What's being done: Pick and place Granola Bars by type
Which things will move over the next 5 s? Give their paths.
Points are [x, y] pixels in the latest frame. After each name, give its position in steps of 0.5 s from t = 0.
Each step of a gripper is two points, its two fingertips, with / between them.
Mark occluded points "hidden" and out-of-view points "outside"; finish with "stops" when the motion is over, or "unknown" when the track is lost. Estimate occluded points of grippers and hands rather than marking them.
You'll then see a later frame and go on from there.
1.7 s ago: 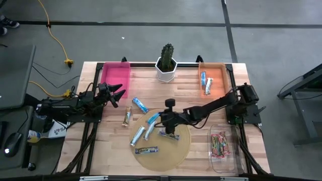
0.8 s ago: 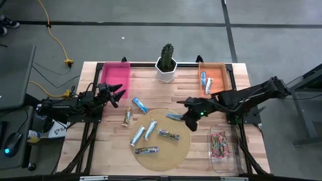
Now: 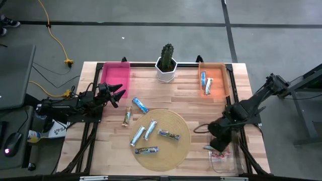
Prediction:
bright blue granola bar: [212, 148] hidden hidden hidden [230, 145] stops
robot's right gripper: [222, 149]/[222, 149] [241, 143]/[242, 142] [242, 146]/[242, 145] [237, 144]/[237, 143] [235, 145]/[235, 140] [229, 151]/[228, 146] [196, 153]/[194, 148] [165, 136]/[164, 130] [154, 123]/[155, 117] [147, 122]/[149, 119] [149, 123]/[147, 119]

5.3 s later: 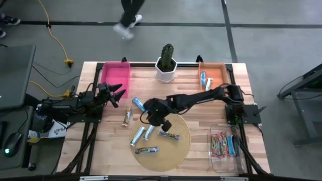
robot's right gripper: [150, 124]/[147, 120] [155, 129]/[151, 127] [154, 131]/[150, 128] [153, 131]/[147, 127] [152, 132]/[146, 128] [151, 131]/[146, 126] [153, 132]/[147, 128] [153, 132]/[147, 128] [152, 133]/[147, 129] [151, 133]/[148, 130] [151, 130]/[149, 128]

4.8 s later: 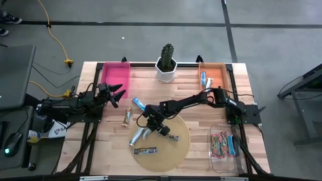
white and blue granola bar: [149, 130] [149, 130] [150, 133] [152, 137] hidden hidden hidden [209, 103] hidden [210, 82] [207, 81]
robot's right gripper: [151, 131]/[149, 129] [151, 130]/[149, 128] [152, 135]/[151, 133] [157, 138]/[156, 137] [167, 137]/[166, 136] [196, 126]/[197, 124] [200, 107]/[202, 106] [212, 97]/[214, 95] [217, 85]/[219, 85] [211, 79]/[213, 79] [208, 78]/[211, 78]

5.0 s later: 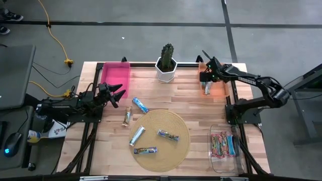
robot's left gripper: [122, 85]/[125, 90] [122, 85]/[126, 90] [122, 85]/[125, 90] [122, 85]/[125, 90] [122, 85]/[125, 90] [125, 89]/[127, 94] [127, 96]/[127, 101] [127, 96]/[127, 99] [117, 95]/[119, 97] [117, 110]/[123, 111] [123, 114]/[129, 116]
robot's right gripper: [208, 78]/[211, 78] [202, 78]/[206, 78] [197, 77]/[200, 75] [192, 93]/[196, 91] [187, 109]/[190, 107] [179, 115]/[182, 112] [179, 117]/[181, 113] [180, 118]/[181, 114] [179, 116]/[181, 112] [179, 114]/[181, 110] [186, 108]/[189, 105]

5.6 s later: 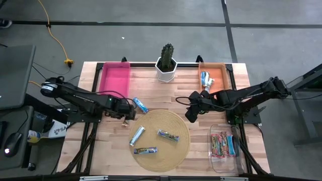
brown and white granola bar: [127, 116] [127, 116] [127, 116] hidden hidden [156, 107] [157, 105] [157, 102] [157, 100] stops
robot's left gripper: [122, 116]/[129, 117] [124, 118]/[132, 119] [124, 119]/[130, 121] [125, 120]/[127, 121] [133, 118]/[135, 120] [155, 111]/[156, 113] [159, 108]/[159, 111] [159, 103]/[159, 106] stops
robot's right gripper: [187, 109]/[190, 105] [187, 109]/[190, 104] [187, 109]/[190, 105] [187, 109]/[190, 105] [187, 109]/[189, 105] [175, 112]/[176, 107] [167, 105]/[167, 99] [165, 103]/[166, 94] [161, 99]/[162, 90] [157, 100]/[158, 91] [152, 102]/[151, 93]

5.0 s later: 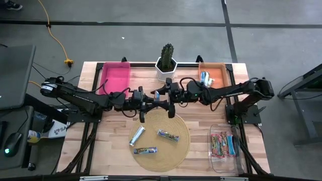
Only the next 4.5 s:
robot's left gripper: [159, 101]/[159, 104] [159, 101]/[159, 104] [159, 101]/[159, 104] [159, 101]/[159, 105] [159, 102]/[159, 105] [159, 101]/[159, 104] [158, 97]/[159, 105] [148, 93]/[153, 98] stops
robot's right gripper: [152, 102]/[151, 93] [151, 104]/[151, 97] [151, 102]/[151, 98] [152, 101]/[152, 98] [156, 99]/[156, 96] [156, 99]/[156, 97] [158, 97]/[158, 95] [178, 83]/[179, 81] [208, 68]/[210, 67] [213, 72]/[215, 71]

